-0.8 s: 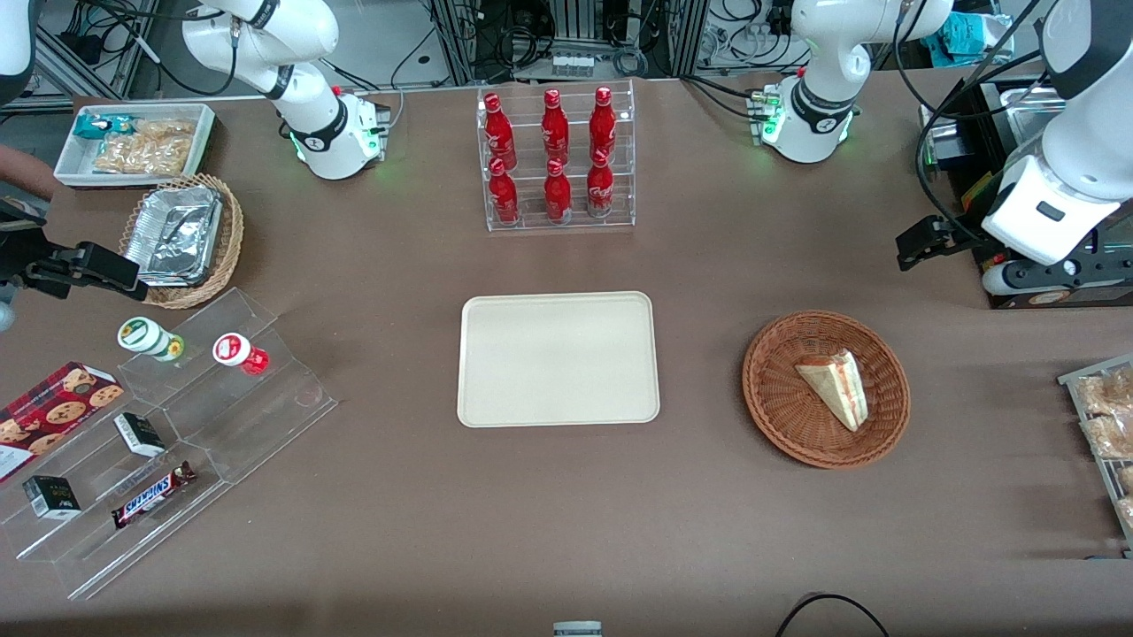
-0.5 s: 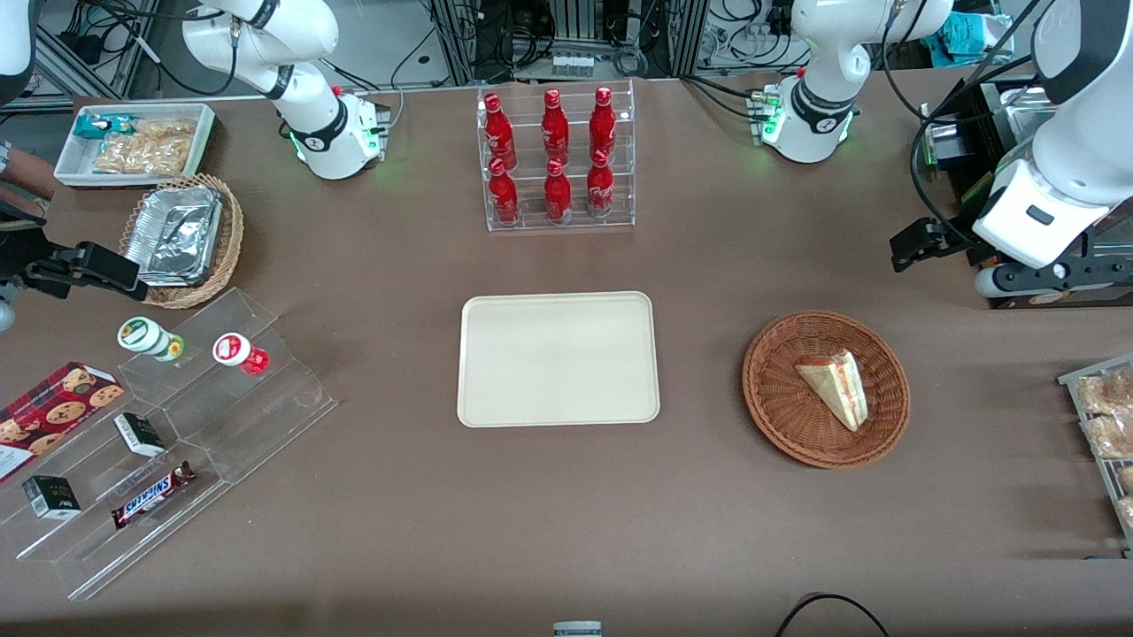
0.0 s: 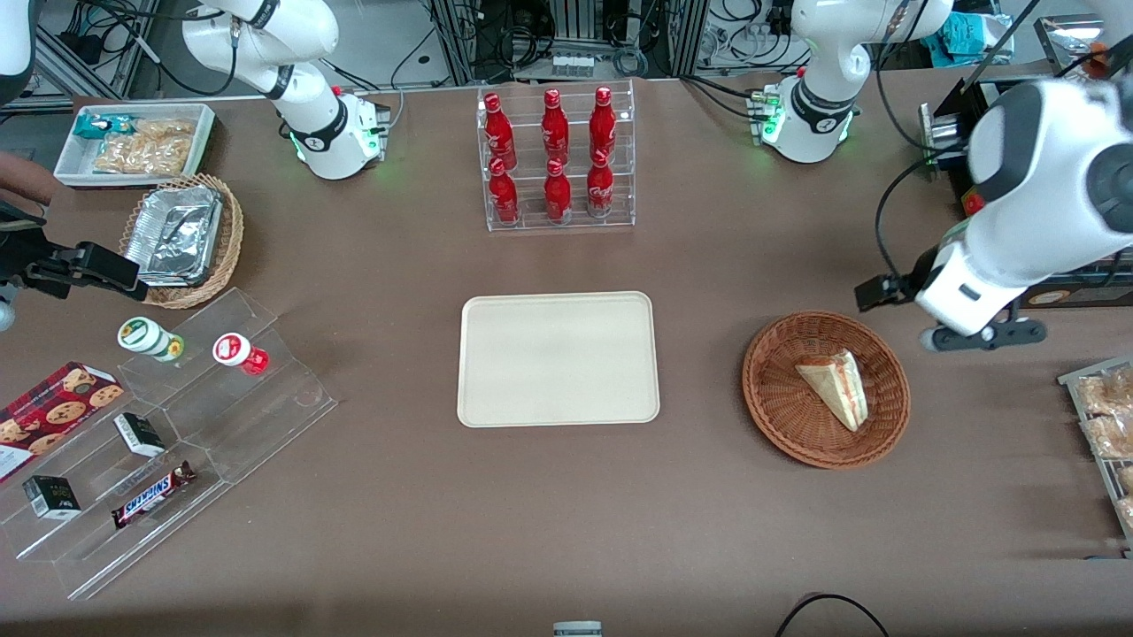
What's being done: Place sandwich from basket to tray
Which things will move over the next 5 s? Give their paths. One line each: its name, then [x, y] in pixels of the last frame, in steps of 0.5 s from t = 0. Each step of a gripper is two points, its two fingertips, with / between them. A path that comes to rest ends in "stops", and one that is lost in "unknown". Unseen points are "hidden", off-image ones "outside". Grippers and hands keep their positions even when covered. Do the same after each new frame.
triangular sandwich: [837, 386] [837, 386] [837, 386] [837, 386] [837, 386] [810, 380] [738, 366] [667, 354] [603, 352] [577, 353] [568, 354]
gripper: [862, 307]/[923, 301] [830, 346]/[881, 340] [828, 365]/[870, 345] [830, 384]/[861, 353] [824, 385]/[844, 365] [833, 364]/[840, 359] [768, 341]/[777, 340] [662, 328]/[670, 327] [593, 328]/[600, 327] [566, 334]/[575, 333] [555, 337]/[598, 331]

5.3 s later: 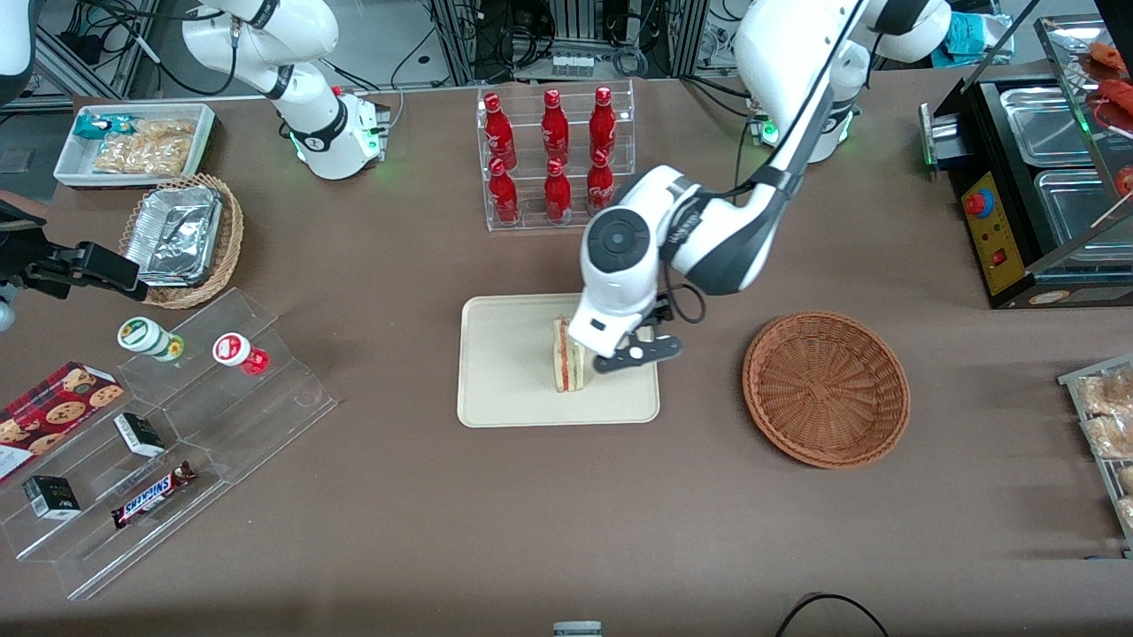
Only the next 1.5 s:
gripper: [602, 340]/[652, 327] [680, 354]/[733, 340] [768, 313]/[827, 305] [861, 259]/[928, 257]

